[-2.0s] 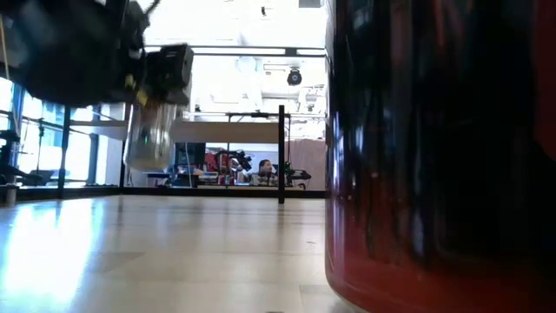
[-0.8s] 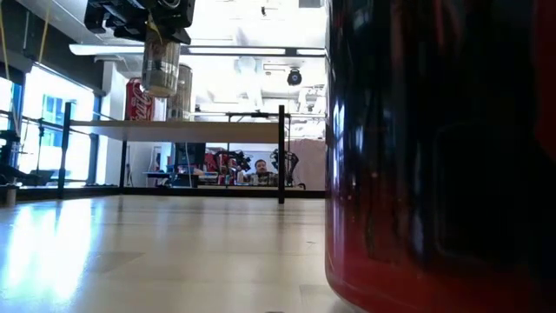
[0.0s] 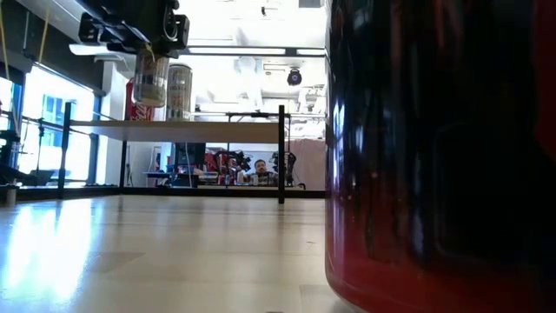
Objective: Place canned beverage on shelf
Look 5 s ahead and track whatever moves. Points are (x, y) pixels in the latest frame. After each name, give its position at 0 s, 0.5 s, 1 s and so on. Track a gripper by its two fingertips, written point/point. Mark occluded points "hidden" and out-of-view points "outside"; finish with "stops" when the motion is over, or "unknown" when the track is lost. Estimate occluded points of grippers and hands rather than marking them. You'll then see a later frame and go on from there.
white and orange Celsius can: (151, 70) (158, 73) (162, 78) (164, 80) (167, 82) stops
robot's left gripper: (151, 54)/(171, 55) (153, 58)/(174, 58) (157, 65)/(178, 66) (159, 74)/(180, 75) (163, 78)/(183, 80) (164, 78)/(184, 81) (160, 79)/(186, 82) (156, 77)/(187, 82) (154, 81)/(192, 85) (157, 78)/(195, 82) (142, 90)/(183, 92)

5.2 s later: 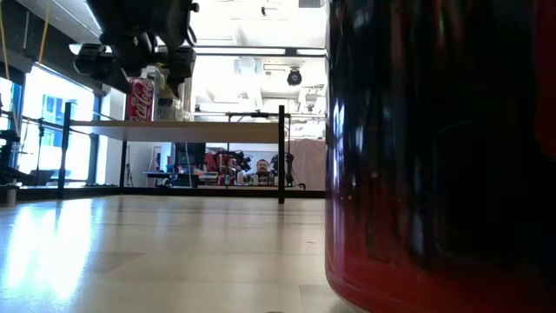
robot's left gripper: (135, 94)/(177, 96) (121, 105)/(168, 103) (144, 65)/(182, 57) (144, 15)/(168, 11) (122, 13)/(134, 3) (108, 59)/(104, 34) (100, 63)/(85, 37) (100, 73)/(85, 53) (99, 82)/(86, 67) stops
robot's right gripper: (450, 34)/(466, 101) (450, 34)/(466, 101) (450, 34)/(466, 101) (450, 34)/(466, 101) (450, 34)/(466, 101) (450, 34)/(466, 101) (450, 34)/(466, 101) (450, 34)/(466, 101) (450, 34)/(466, 101) (454, 34)/(462, 101) (428, 47)/(439, 103)

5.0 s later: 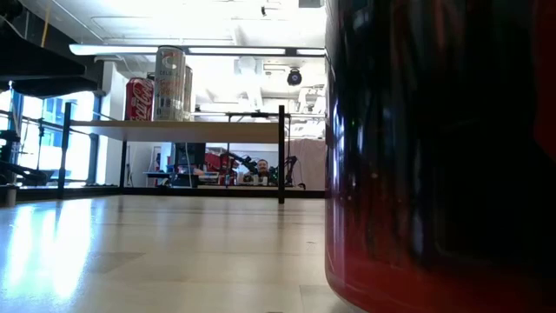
robot's right gripper: (428, 47)/(439, 103) (422, 52)/(435, 104) (414, 53)/(419, 96) (408, 46)/(412, 79) (404, 64)/(427, 86) (396, 82)/(423, 98) (417, 80)/(451, 84) (413, 114)/(447, 113) (404, 137)/(436, 137) (400, 147)/(431, 146) (404, 146)/(432, 145)

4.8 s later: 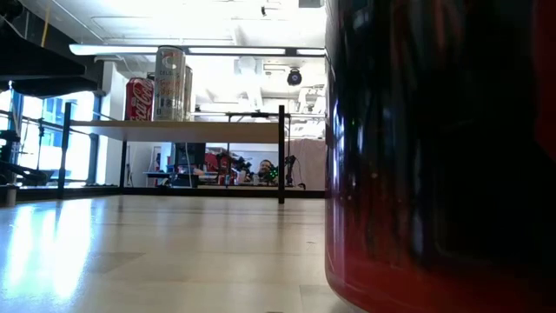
robot's right gripper: (403, 146)/(433, 145) (406, 146)/(431, 146) (410, 146)/(426, 146) (421, 140)/(426, 145) (411, 137)/(410, 142) (372, 131)/(367, 135) (362, 125)/(349, 129) (372, 110)/(355, 115) (369, 125)/(350, 131) (360, 125)/(342, 131) (357, 125)/(346, 132)

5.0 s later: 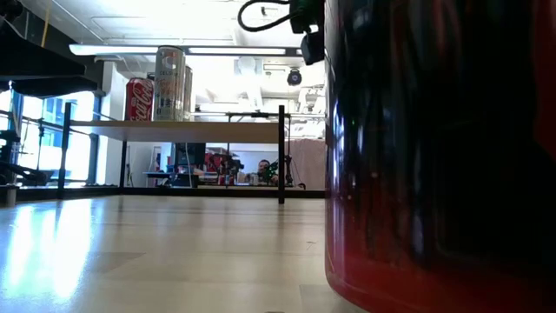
red beverage can: (445, 152) (445, 152) (445, 152) (445, 152) (444, 152) (455, 152) (485, 153) (515, 154) (521, 154) stops
robot's right gripper: (357, 125)/(346, 132) (358, 120)/(349, 130) (364, 81)/(373, 97) (366, 46)/(399, 53) (335, 99)/(392, 103) (324, 135)/(381, 140) (336, 119)/(398, 136) (333, 117)/(388, 133) (330, 158)/(379, 173) (331, 175)/(374, 185) (331, 176)/(366, 182)

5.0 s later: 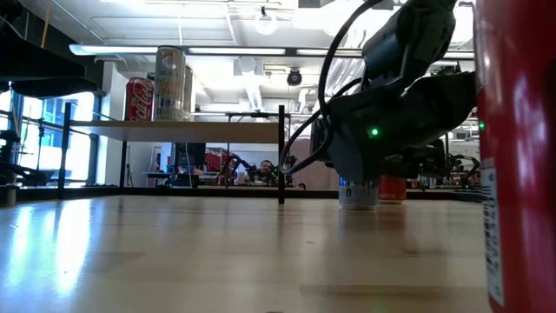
white and blue Celsius can: (359, 156) (355, 156) (334, 105) (297, 41) (249, 38) (219, 54) (225, 68) (230, 83) (230, 85) (232, 89) (244, 101)
robot's left gripper: (98, 85)/(85, 70) (98, 85)/(85, 70) (98, 85)/(85, 70) (98, 85)/(85, 70) (98, 85)/(85, 70) (98, 85)/(85, 70) (98, 85)/(85, 70) (98, 85)/(85, 70) (95, 97)/(85, 86) (84, 120)/(80, 116) (80, 126)/(77, 124)
robot's right gripper: (331, 176)/(366, 182) (332, 175)/(359, 181) (311, 126)/(341, 131) (275, 56)/(305, 61) (231, 51)/(258, 55) (204, 65)/(227, 73) (211, 89)/(231, 96) (216, 94)/(234, 101) (215, 101)/(233, 108) (216, 98)/(234, 104) (229, 113)/(247, 119)

